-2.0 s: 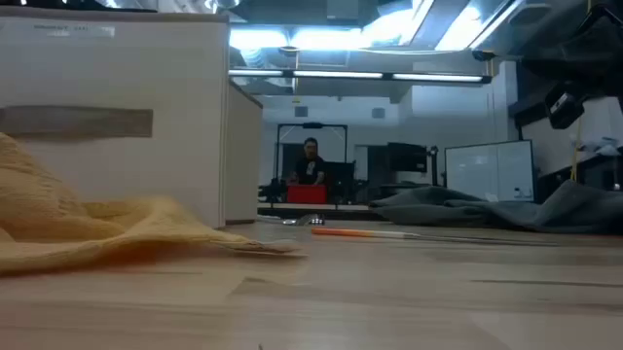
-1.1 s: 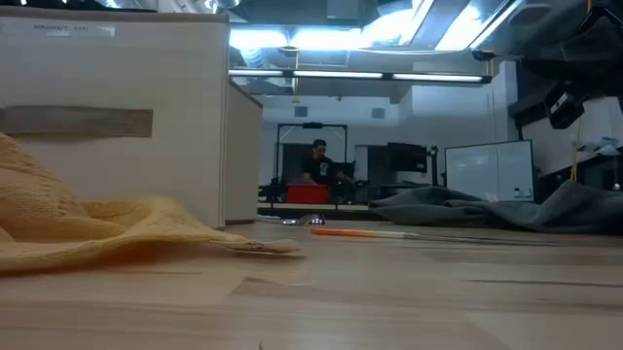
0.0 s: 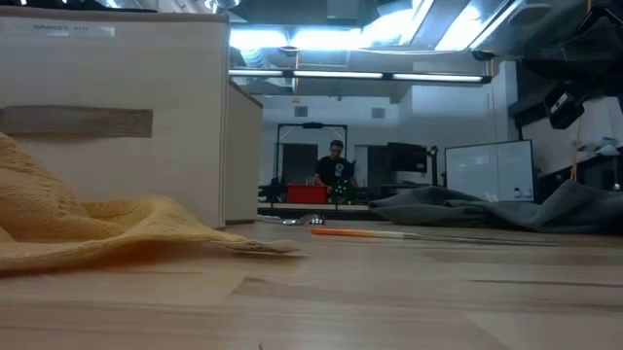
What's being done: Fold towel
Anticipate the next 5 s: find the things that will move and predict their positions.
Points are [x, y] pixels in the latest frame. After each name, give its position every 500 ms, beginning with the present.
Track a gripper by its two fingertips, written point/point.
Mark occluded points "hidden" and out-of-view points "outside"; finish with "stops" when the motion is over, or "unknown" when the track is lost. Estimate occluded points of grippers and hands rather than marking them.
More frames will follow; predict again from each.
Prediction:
robot's left gripper: [161, 24]/[161, 24] [161, 24]/[161, 24] [161, 24]/[161, 24] outside outside outside outside outside outside stops
robot's right gripper: [521, 62]/[519, 65] [521, 62]/[519, 65] [521, 62]/[519, 65] [512, 40]/[511, 43] [508, 36]/[507, 39] [505, 1]/[504, 4] outside [495, 23]/[507, 31] [487, 29]/[499, 40] outside outside/[471, 1]

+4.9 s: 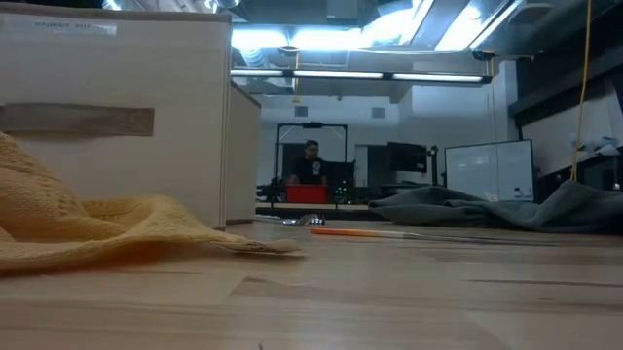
dark gray towel: [508, 209] [508, 209] [508, 209] [508, 209] [508, 209] [508, 211] [505, 210] [461, 196] [383, 152] [367, 129] [370, 121]
robot's right gripper: outside [504, 62]/[512, 66] [517, 121]/[521, 122] [562, 142]/[565, 143] [587, 183]/[588, 181] [567, 204]/[569, 202] [536, 203]/[536, 203] [420, 136]/[420, 136] [371, 48]/[372, 48] outside outside

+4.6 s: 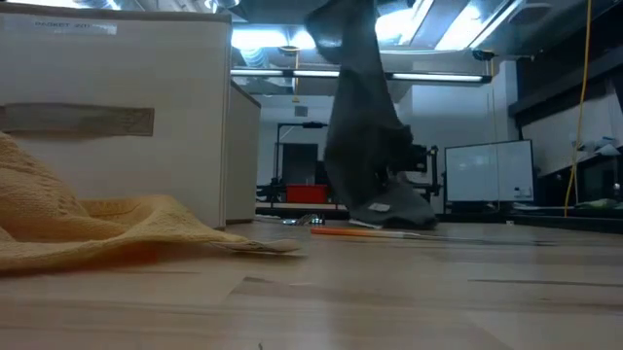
dark gray towel: [367, 126] [370, 120] [374, 114] [361, 109] [350, 107] [344, 106] [343, 106] [334, 114] [316, 133] [308, 140] [310, 144]
robot's right gripper: outside outside outside outside outside outside outside outside [359, 17]/[363, 24] [370, 56]/[372, 63] [374, 80]/[375, 85]

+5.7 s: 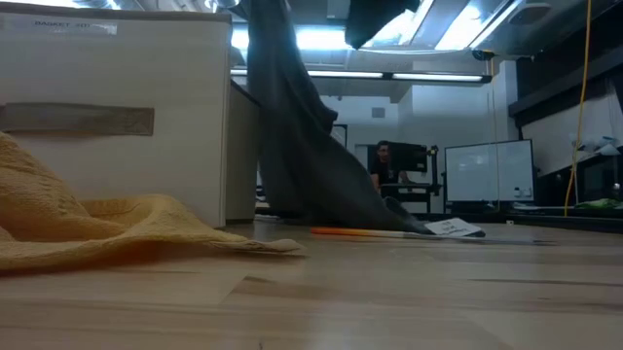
dark gray towel: [311, 146] [307, 146] [307, 146] [307, 145] [307, 143] [312, 137] [322, 121] [337, 109] [346, 103] [350, 102] [356, 104]
orange-handled utensil: [423, 236] [423, 236] [423, 236] [423, 236] [423, 236] [423, 236] [423, 236] [425, 237] [431, 240] [435, 242] [436, 242]
robot's right gripper: [344, 44]/[352, 47] [317, 80]/[326, 80] [312, 92]/[323, 91] [305, 97]/[317, 95] [308, 119]/[319, 118] [357, 125]/[357, 124] [375, 71]/[375, 71] [407, 5]/[407, 5] outside outside outside

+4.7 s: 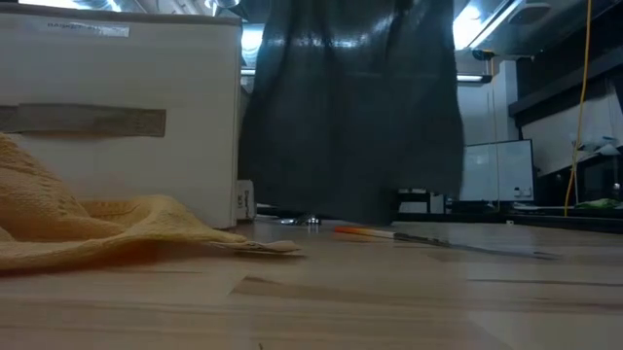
dark gray towel: [352, 102] [358, 106] [364, 107] [366, 106] [367, 101] [400, 103] [451, 104] [437, 127] [413, 138] [411, 139] [413, 128]
robot's right gripper: outside outside outside outside outside outside outside outside outside [512, 22]/[512, 22] [529, 30]/[529, 30]

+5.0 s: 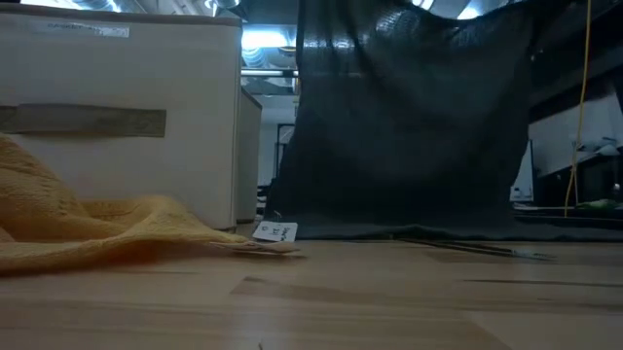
dark gray towel: [413, 128] [419, 124] [425, 120] [448, 120] [438, 134] [443, 154] [447, 171] [443, 180] [441, 187] [433, 203] [435, 214]
robot's left gripper: outside outside outside outside [312, 2]/[312, 2] [308, 81]/[308, 81] [308, 99]/[308, 99] [307, 105]/[307, 105] [285, 130]/[286, 130] [278, 134]/[288, 136] [278, 134]/[292, 136]
robot's right gripper: [529, 30]/[529, 30] [544, 40]/[544, 40] [581, 3]/[581, 3] outside outside [618, 127]/[618, 127] [611, 134]/[611, 134] [577, 139]/[577, 139] [572, 155]/[572, 155] [558, 165]/[559, 161] [560, 167]/[560, 163]

